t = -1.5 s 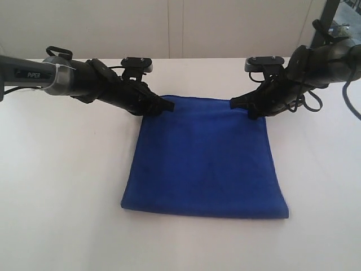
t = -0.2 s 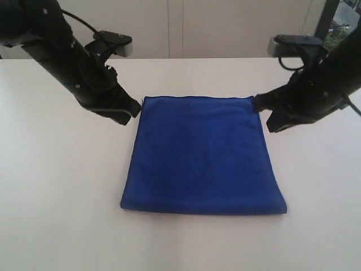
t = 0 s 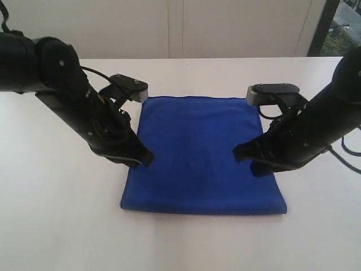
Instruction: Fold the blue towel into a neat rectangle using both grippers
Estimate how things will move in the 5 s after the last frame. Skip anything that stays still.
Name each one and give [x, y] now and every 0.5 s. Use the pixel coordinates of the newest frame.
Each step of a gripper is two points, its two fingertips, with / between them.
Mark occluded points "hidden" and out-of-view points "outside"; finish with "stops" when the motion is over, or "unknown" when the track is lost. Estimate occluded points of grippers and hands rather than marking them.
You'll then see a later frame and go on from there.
blue towel: [201, 158] [201, 158] [201, 158] [201, 158] [198, 159] [197, 163] [197, 163] [197, 163] [197, 163] [197, 162] [194, 160]
robot's left gripper: [137, 162]/[139, 163] [131, 197]/[132, 198] [129, 200]/[131, 201] [129, 201]/[131, 202] [126, 208]/[128, 208] [126, 212]/[128, 212] [123, 188]/[124, 190] [121, 206]/[126, 233] [127, 207]/[131, 234] [131, 209]/[133, 227] [124, 229]/[125, 236]
robot's right gripper: [254, 171]/[254, 171] [265, 198]/[265, 198] [272, 206]/[272, 206] [273, 206]/[273, 206] [271, 201]/[271, 201] [272, 169]/[272, 169] [279, 181]/[279, 181] [271, 212]/[272, 190] [268, 215]/[268, 194] [274, 220]/[273, 199] [276, 206]/[276, 205]

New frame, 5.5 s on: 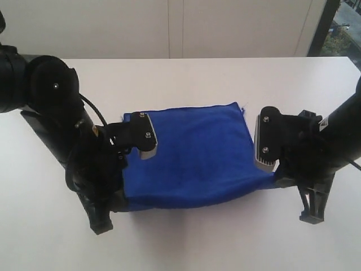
blue towel: [191, 158] [190, 154] [189, 146] [187, 128] [186, 125] [185, 122] [184, 123] stops
robot's left gripper: [123, 207]/[124, 210] [106, 171]/[108, 174] [125, 130]/[127, 131] [126, 97]/[128, 98] [132, 91]/[134, 92] [125, 93]/[128, 94] [125, 88]/[130, 91] [120, 85]/[135, 94] [105, 98]/[106, 98] [82, 106]/[84, 106] [85, 108]/[87, 108]
robot's right gripper: [279, 186]/[279, 185] [270, 162]/[271, 161] [252, 121]/[253, 120] [244, 94]/[244, 94] [239, 87]/[239, 87] [236, 89]/[236, 88] [234, 89]/[237, 83] [232, 94]/[240, 78] [238, 77]/[238, 77] [236, 105]/[236, 105] [241, 143]/[241, 143]

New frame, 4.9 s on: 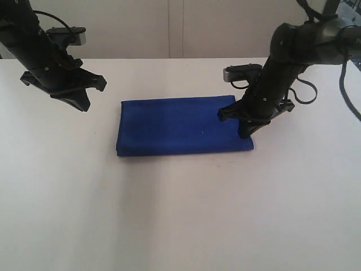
robot's left gripper: [85, 107]/[87, 107] [85, 109]/[87, 109] [85, 109]/[87, 109] [85, 110]/[87, 110] [58, 107]/[60, 107] outside/[3, 100] outside outside stops
robot's right gripper: [240, 135]/[241, 135] [243, 150]/[243, 150] [242, 143]/[242, 143] [263, 100]/[263, 100] [322, 109]/[322, 109] outside outside outside outside outside outside

